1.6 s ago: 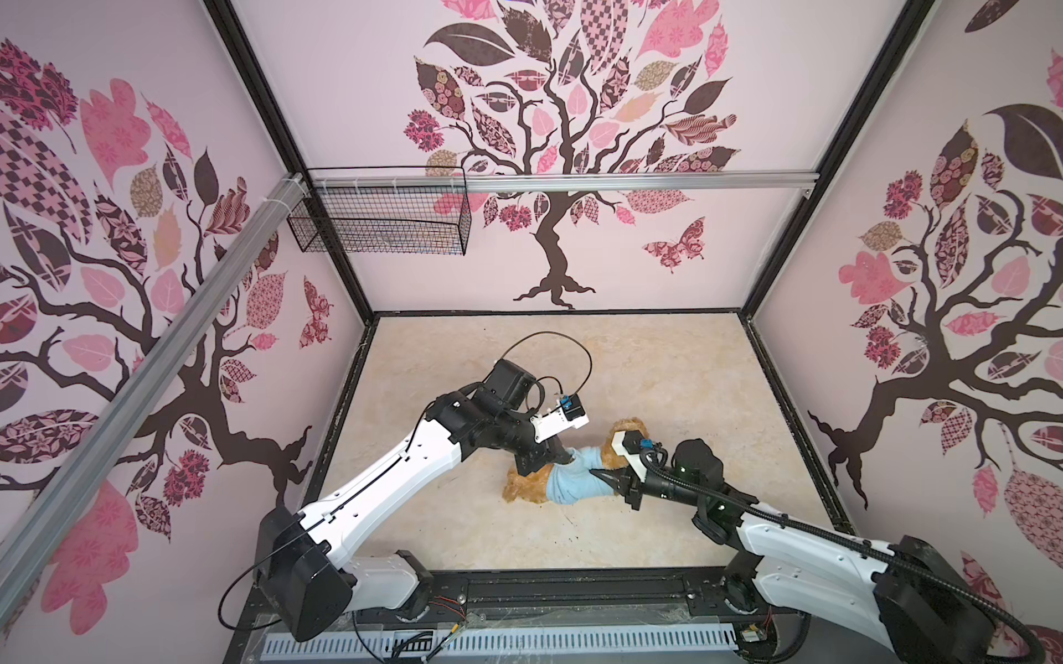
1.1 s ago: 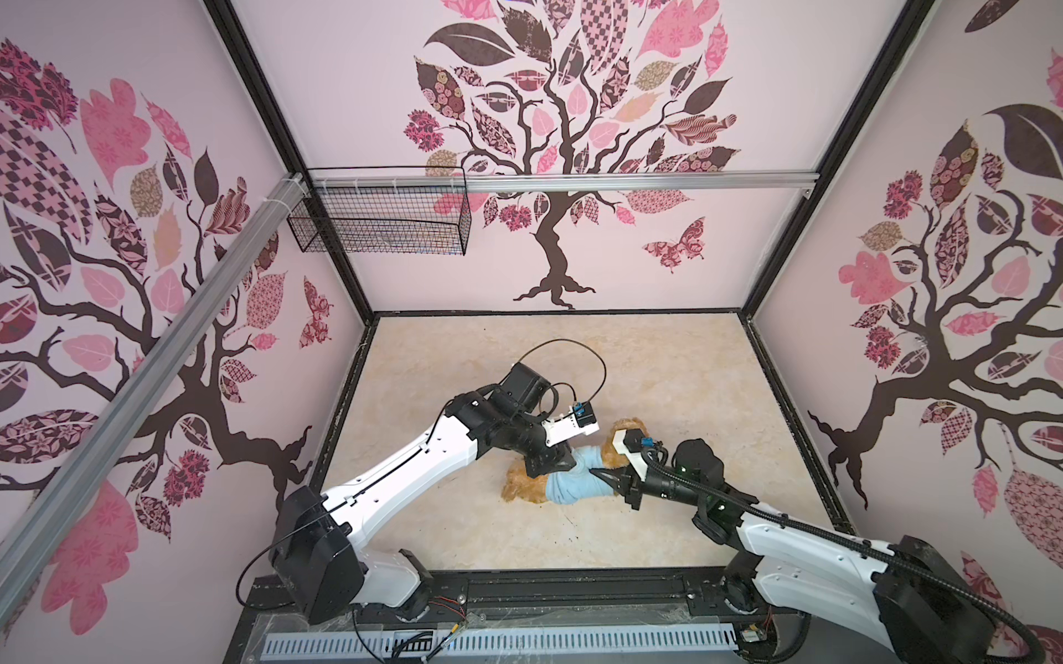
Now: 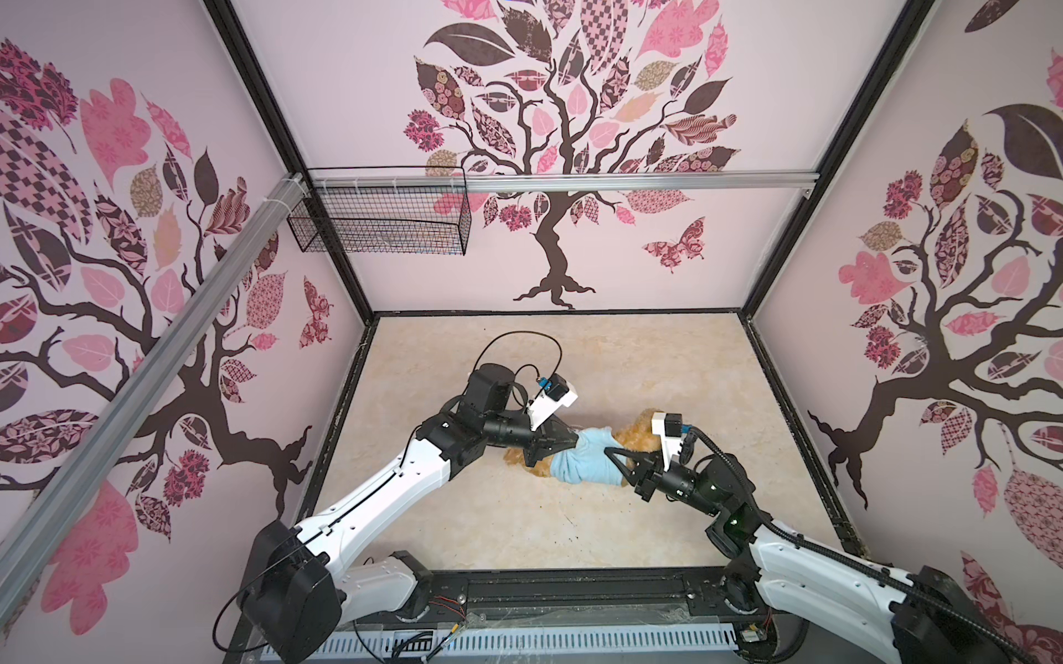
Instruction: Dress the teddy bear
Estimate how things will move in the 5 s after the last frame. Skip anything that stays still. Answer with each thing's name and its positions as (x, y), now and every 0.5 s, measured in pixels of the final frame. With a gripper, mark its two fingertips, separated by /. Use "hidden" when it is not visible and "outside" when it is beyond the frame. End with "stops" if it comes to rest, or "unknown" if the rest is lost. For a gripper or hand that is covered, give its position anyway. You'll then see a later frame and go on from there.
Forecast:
robot's left gripper: (580, 438)/(580, 439) (565, 429)/(565, 430) (571, 428)/(576, 443) (565, 436)/(571, 451) (569, 443)/(572, 452) (557, 421)/(557, 421) (557, 436)/(564, 447) (572, 439)/(578, 453) (569, 434)/(576, 448) (570, 436)/(577, 449) (571, 432)/(572, 433)

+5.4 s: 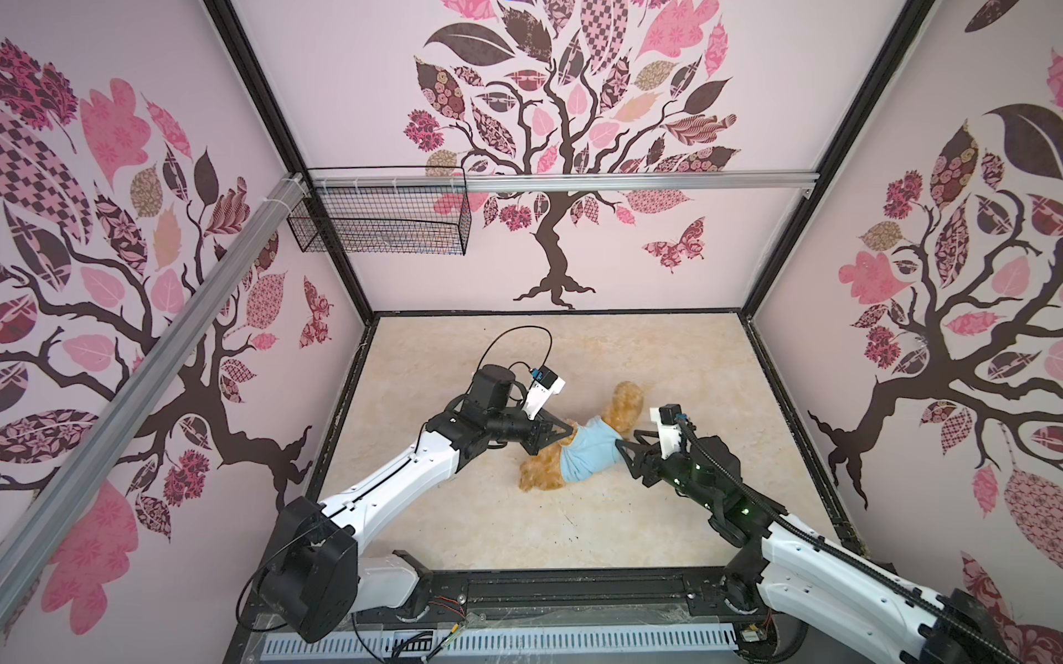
brown teddy bear: (581, 443) (569, 456) (573, 462) (574, 460) (571, 461) (571, 462) (567, 439) (578, 443) (572, 452) (585, 470) (585, 470)
light blue shirt: (590, 450) (582, 461) (584, 471) (581, 468) (578, 467) (576, 468) (575, 445) (581, 447) (581, 452) (593, 466) (593, 466)
robot's left gripper: (570, 430)/(570, 430) (570, 437)/(571, 437) (581, 443)/(581, 444) (582, 437)/(583, 437) (575, 438)/(575, 439) (570, 436)/(570, 437) (565, 408)/(566, 410) (578, 459)/(591, 475) (519, 406)/(548, 410) (557, 421)/(582, 430) (579, 440)/(593, 444)
robot's right gripper: (617, 442)/(635, 433) (591, 456)/(611, 432) (571, 457)/(581, 441) (576, 455)/(585, 443) (576, 463)/(585, 453) (575, 468)/(590, 452) (616, 417)/(641, 408) (604, 416)/(623, 408) (578, 471)/(584, 467) (592, 493)/(597, 490) (592, 489)/(599, 486)

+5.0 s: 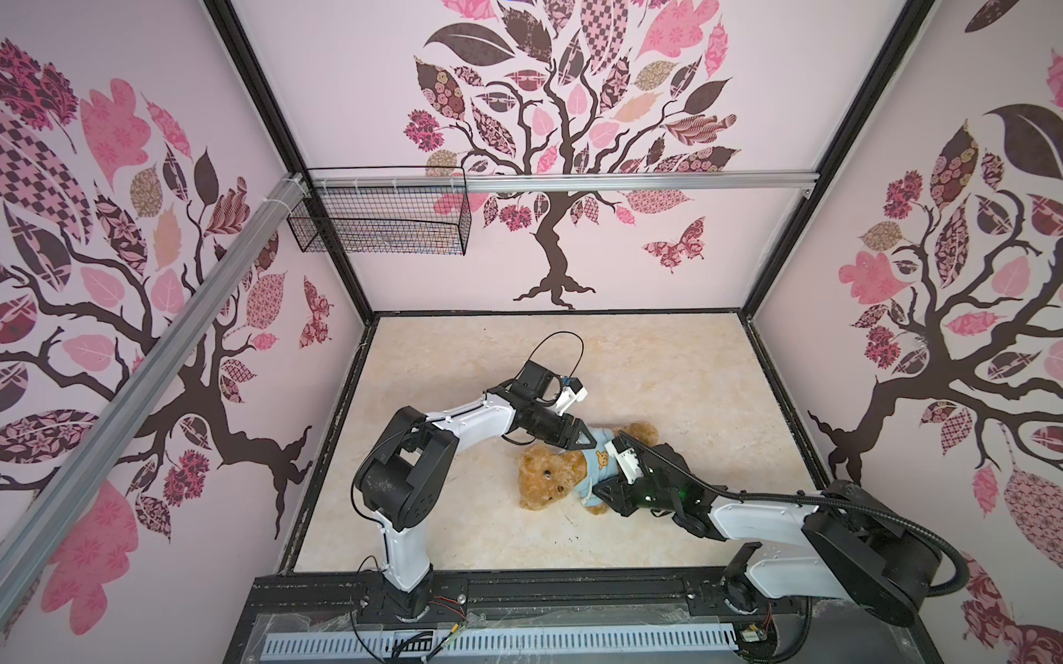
brown teddy bear: (585, 470) (578, 461) (570, 463) (573, 458) (575, 456) (575, 455) (576, 457) (583, 459) (590, 457) (599, 466) (606, 472)
light blue shirt: (593, 466) (586, 458) (576, 458) (577, 452) (578, 449) (579, 449) (583, 448) (591, 449) (600, 445) (600, 457) (602, 461)
robot's left gripper: (579, 440)/(593, 444) (581, 434)/(585, 439) (565, 425)/(576, 437) (546, 400)/(570, 419) (557, 448)/(573, 475) (567, 451)/(581, 474) (576, 454)/(577, 456) (587, 459)/(587, 460) (600, 466)/(601, 467) (605, 474)/(606, 475) (612, 475)/(612, 476)
robot's right gripper: (592, 489)/(599, 486) (613, 425)/(634, 412) (620, 459)/(632, 457) (606, 487)/(613, 486) (608, 481)/(618, 480) (608, 475)/(625, 471) (600, 463)/(622, 456) (589, 464)/(613, 453) (601, 450)/(621, 440) (606, 446)/(626, 433) (628, 431)/(639, 430)

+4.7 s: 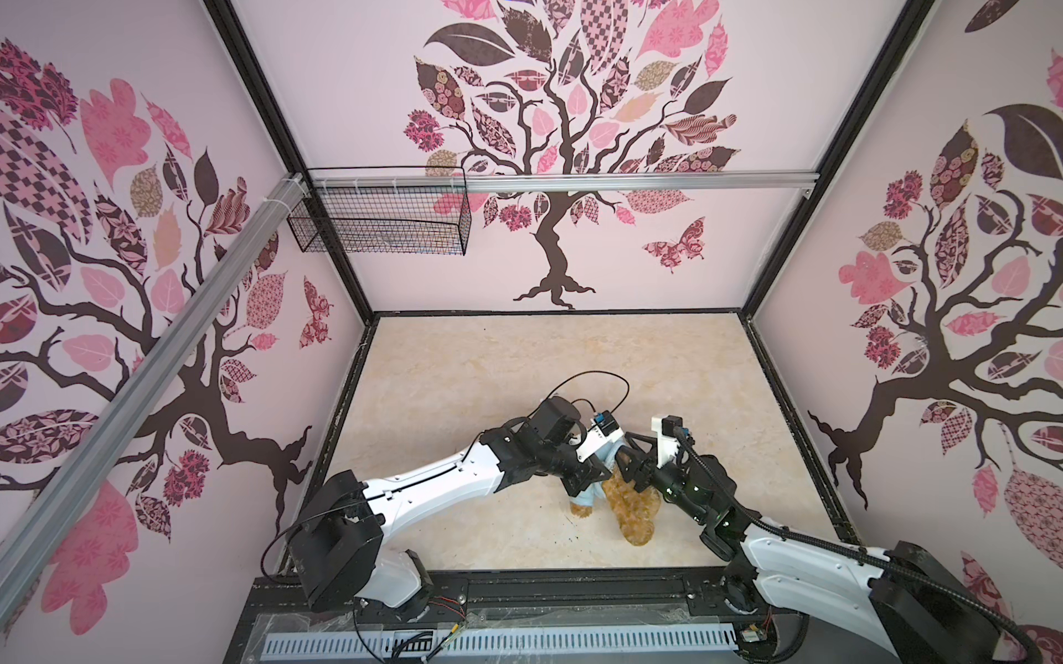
brown teddy bear: (603, 473) (609, 471) (609, 477) (610, 480) (611, 476) (606, 474) (597, 476) (580, 478) (566, 478) (565, 483) (566, 488)
light blue shirt: (598, 466) (605, 458) (610, 464) (610, 470) (611, 466) (606, 465) (598, 468) (581, 467) (571, 465) (573, 470) (574, 475)
robot's left gripper: (609, 476)/(609, 477) (609, 476)/(610, 477) (616, 486)/(616, 487) (628, 485)/(628, 486) (618, 487)/(619, 489) (589, 438)/(605, 467) (582, 444)/(593, 482) (580, 457)/(582, 463) (562, 455)/(564, 460) (565, 458)/(567, 464) (552, 451)/(556, 463)
robot's right gripper: (611, 442)/(627, 434) (631, 434)/(641, 436) (621, 446)/(638, 439) (631, 436)/(642, 435) (627, 440)/(632, 440) (620, 442)/(621, 441) (606, 451)/(606, 448) (602, 450)/(608, 434) (579, 469)/(599, 433) (574, 473)/(580, 457) (580, 481)/(583, 474)

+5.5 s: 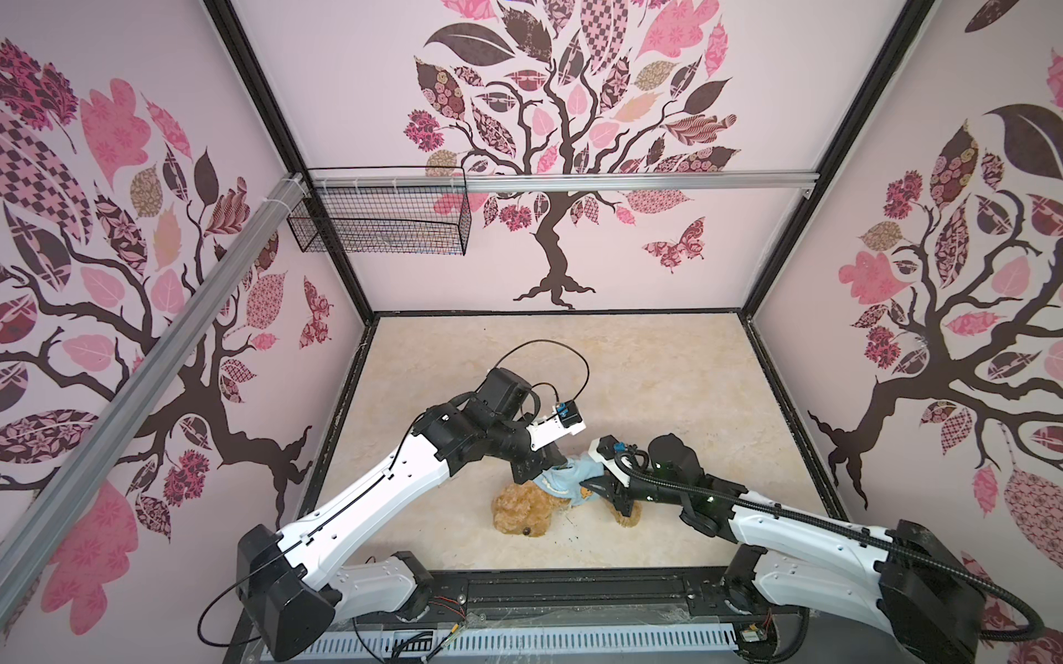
robot's left gripper: (563, 460)/(564, 461) (563, 468)/(564, 472) (575, 465)/(578, 480) (587, 473)/(589, 481) (578, 444)/(578, 445) (564, 436)/(564, 437) (567, 444)/(571, 455) (580, 457)/(583, 469) (585, 470)/(586, 471) (570, 427)/(570, 427) (568, 441)/(569, 442)
robot's right gripper: (580, 482)/(582, 475) (580, 482)/(582, 475) (578, 483)/(580, 476) (579, 488)/(581, 482) (589, 466)/(592, 461) (593, 465)/(596, 460) (588, 486)/(591, 480) (588, 487)/(591, 481) (589, 487)/(591, 481) (596, 465)/(599, 461) (589, 473)/(606, 455)

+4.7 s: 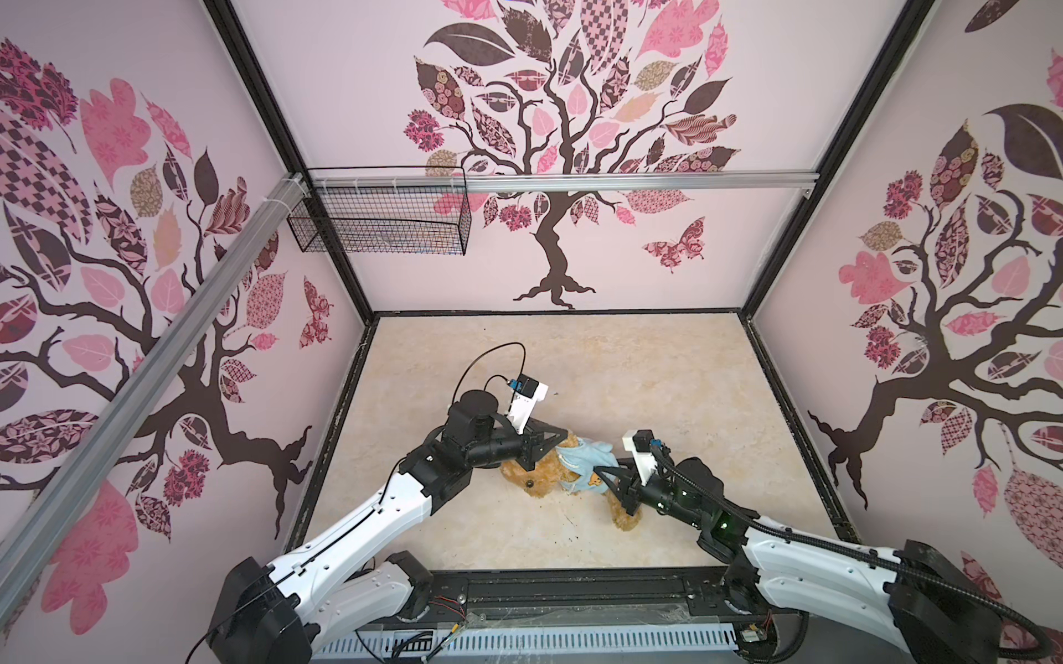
light blue shirt: (586, 463) (578, 466) (576, 461) (575, 461) (578, 460) (578, 460) (577, 459) (575, 452) (565, 455) (569, 454) (580, 450)
robot's left gripper: (565, 432)/(565, 433) (570, 444)/(570, 444) (576, 449)/(576, 450) (578, 448)/(579, 449) (581, 442)/(582, 443) (584, 433)/(585, 433) (584, 434)/(584, 434) (551, 410)/(562, 409) (483, 417)/(513, 411) (508, 498)/(526, 492) (516, 440)/(533, 434)
robot's right gripper: (596, 468)/(600, 463) (588, 468)/(610, 444) (577, 461)/(597, 434) (566, 465)/(576, 449) (569, 464)/(583, 448) (566, 465)/(583, 440) (565, 457)/(579, 441) (572, 460)/(595, 440) (586, 442)/(610, 430) (582, 447)/(598, 441) (586, 476)/(596, 473)

